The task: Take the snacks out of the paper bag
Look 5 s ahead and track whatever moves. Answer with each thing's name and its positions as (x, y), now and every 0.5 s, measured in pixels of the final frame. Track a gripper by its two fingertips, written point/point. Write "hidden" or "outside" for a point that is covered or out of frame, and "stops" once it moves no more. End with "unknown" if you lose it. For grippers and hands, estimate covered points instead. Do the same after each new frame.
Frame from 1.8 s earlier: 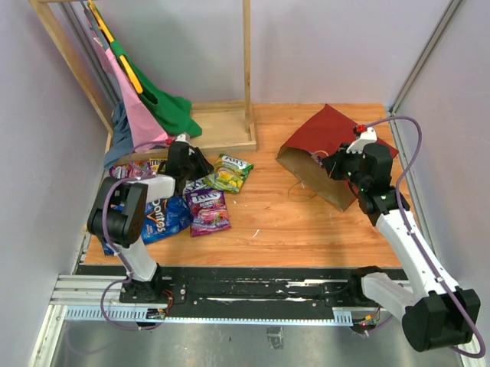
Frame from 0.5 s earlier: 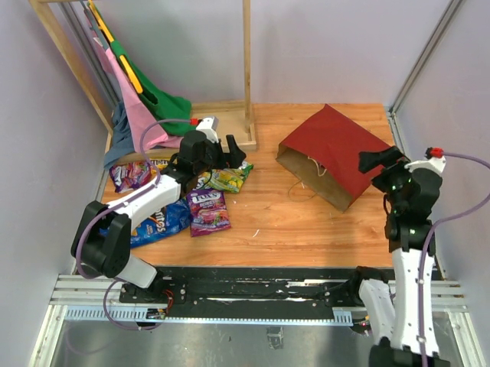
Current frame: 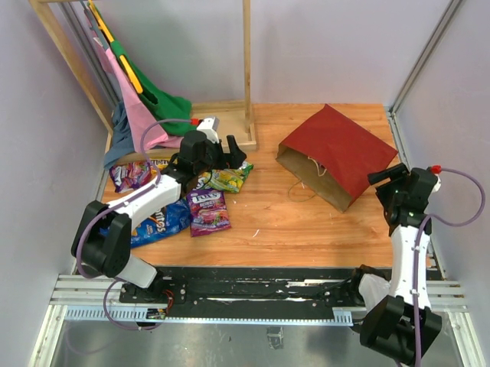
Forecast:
red paper bag: (335, 156) (335, 156) (335, 156) (336, 156) (337, 153) (337, 149) (330, 142) (319, 135) stops
purple Fox's candy packet: hidden hidden hidden hidden hidden (311, 143) (305, 139) (297, 133) hidden hidden hidden
robot's right gripper: (371, 175)/(380, 192) (368, 179)/(372, 188) (368, 178)/(369, 180) (369, 178)/(369, 178) (368, 175)/(368, 175) (367, 163)/(367, 163) (365, 152)/(365, 152) (347, 149)/(348, 151) (317, 135)/(340, 140) (284, 152)/(301, 143) (297, 152)/(301, 150)

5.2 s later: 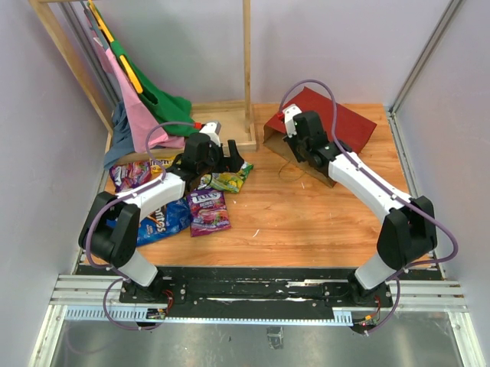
red paper bag: (318, 135) (317, 138) (313, 147) (312, 149) (312, 148) (312, 148) (312, 148) (312, 148) (314, 148) (317, 149) (321, 151)
purple Fox's candy packet: hidden (297, 132) (295, 141) (293, 144) (292, 142) (292, 142) (292, 142) (292, 142) (293, 143) (296, 145) (299, 149)
robot's left gripper: (222, 160)/(243, 160) (224, 160)/(245, 161) (226, 158)/(247, 159) (231, 162)/(251, 163) (238, 160)/(257, 160) (248, 161)/(267, 162) (256, 163)/(274, 164) (278, 168)/(294, 170) (288, 164)/(305, 162) (287, 160)/(304, 155) (305, 148)/(310, 147)
robot's right gripper: (299, 149)/(299, 149) (294, 139)/(294, 139) (290, 136)/(290, 136) (292, 129)/(292, 129) (294, 122)/(294, 122) (295, 121)/(295, 121) (294, 122)/(294, 121) (293, 122)/(293, 122) (293, 122)/(293, 122) (295, 121)/(295, 121) (301, 120)/(301, 120)

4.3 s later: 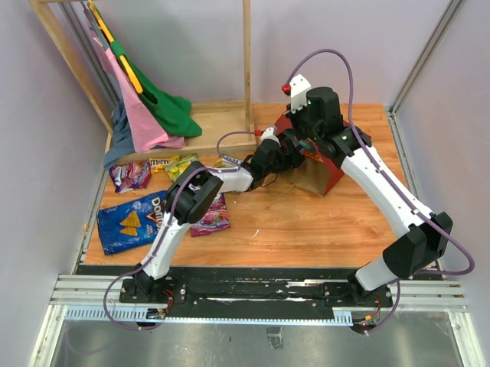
red paper bag: (316, 148) (320, 150) (323, 152) (326, 153) (325, 153) (322, 154) stops
purple Fox's candy packet: (295, 144) (298, 147) (300, 151) (301, 154) (283, 146) (264, 157) (242, 189) (237, 209) (252, 217) (257, 212) (258, 204)
robot's left gripper: (287, 161)/(304, 157) (295, 151)/(307, 148) (315, 149)/(315, 149) (305, 159)/(305, 159) (287, 146)/(287, 146) (263, 157)/(263, 157) (241, 181)/(241, 181) (229, 201)/(229, 201) (248, 216)/(248, 216) (258, 210)/(258, 210) (257, 204)/(257, 204)
robot's right gripper: (294, 121)/(294, 121) (295, 120)/(295, 120) (306, 118)/(306, 118) (305, 118)/(306, 118) (307, 120)/(307, 120) (307, 121)/(307, 121) (306, 122)/(306, 122) (302, 124)/(302, 124) (301, 126)/(301, 126) stops

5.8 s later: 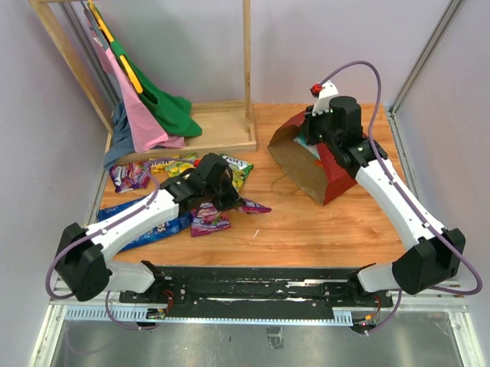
purple Fox's candy packet: (247, 206) (239, 214) (233, 218) (221, 235) (224, 235) (235, 224) (238, 225) (241, 228) stops
robot's left gripper: (245, 203)/(245, 203) (233, 213)/(233, 213) (231, 214)/(231, 214) (219, 232)/(219, 232) (235, 229)/(235, 229) (247, 214)/(247, 214) (250, 205)/(250, 205) (245, 201)/(253, 200) (242, 189)/(267, 192) (230, 213)/(247, 217) (236, 225)/(247, 229)
robot's right gripper: (300, 127)/(300, 127) (298, 128)/(298, 128) (297, 128)/(297, 128) (295, 128)/(295, 128) (294, 132)/(294, 132) (293, 135)/(293, 135) (293, 136)/(293, 136) (292, 135)/(292, 135) (291, 137)/(291, 137) (289, 139)/(289, 139) (288, 141)/(288, 141)

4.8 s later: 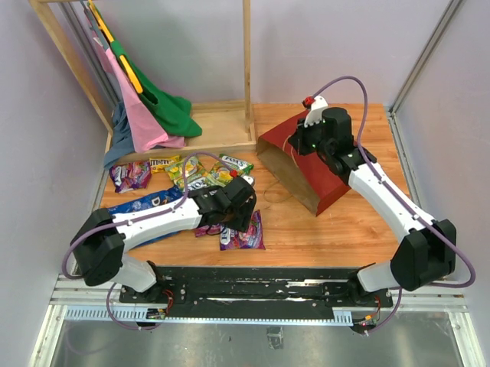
purple Fox's candy packet: (242, 230) (243, 230) (245, 229) (245, 229) (245, 229) (245, 229) (246, 229) (249, 229) (253, 226) stops
robot's left gripper: (234, 222)/(248, 226) (240, 223)/(251, 227) (246, 220)/(253, 222) (248, 221)/(248, 221) (220, 210)/(239, 212) (220, 224)/(231, 225) (228, 225)/(231, 226) (231, 224)/(231, 224) (239, 209)/(239, 209) (235, 197)/(239, 196) (230, 214)/(243, 213)

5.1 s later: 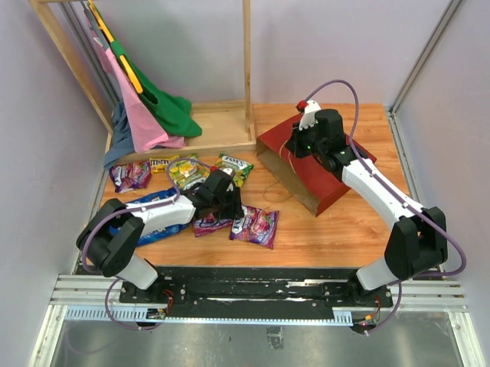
red paper bag: (314, 161) (314, 161) (314, 161) (314, 161) (314, 161) (313, 161) (320, 155) (328, 148) (335, 143) (338, 141) (339, 145)
purple Fox's candy packet: (254, 226) (254, 224) (244, 215) (242, 212) (246, 213) stops
robot's left gripper: (233, 214)/(244, 214) (241, 214)/(241, 214) (229, 203)/(229, 203) (224, 203)/(226, 202) (217, 198)/(241, 195) (225, 177)/(249, 177) (244, 167)/(267, 169) (248, 166)/(270, 169) (247, 167)/(270, 170) (271, 158)/(294, 164) (287, 153)/(304, 151)
robot's right gripper: (286, 145)/(286, 145) (286, 145)/(286, 145) (286, 145)/(286, 145) (285, 146)/(285, 146) (285, 146)/(285, 146) (289, 143)/(289, 143) (317, 131)/(317, 131) (337, 113)/(337, 113) (349, 100)/(350, 100) (350, 101)/(350, 101) (346, 114)/(346, 114)

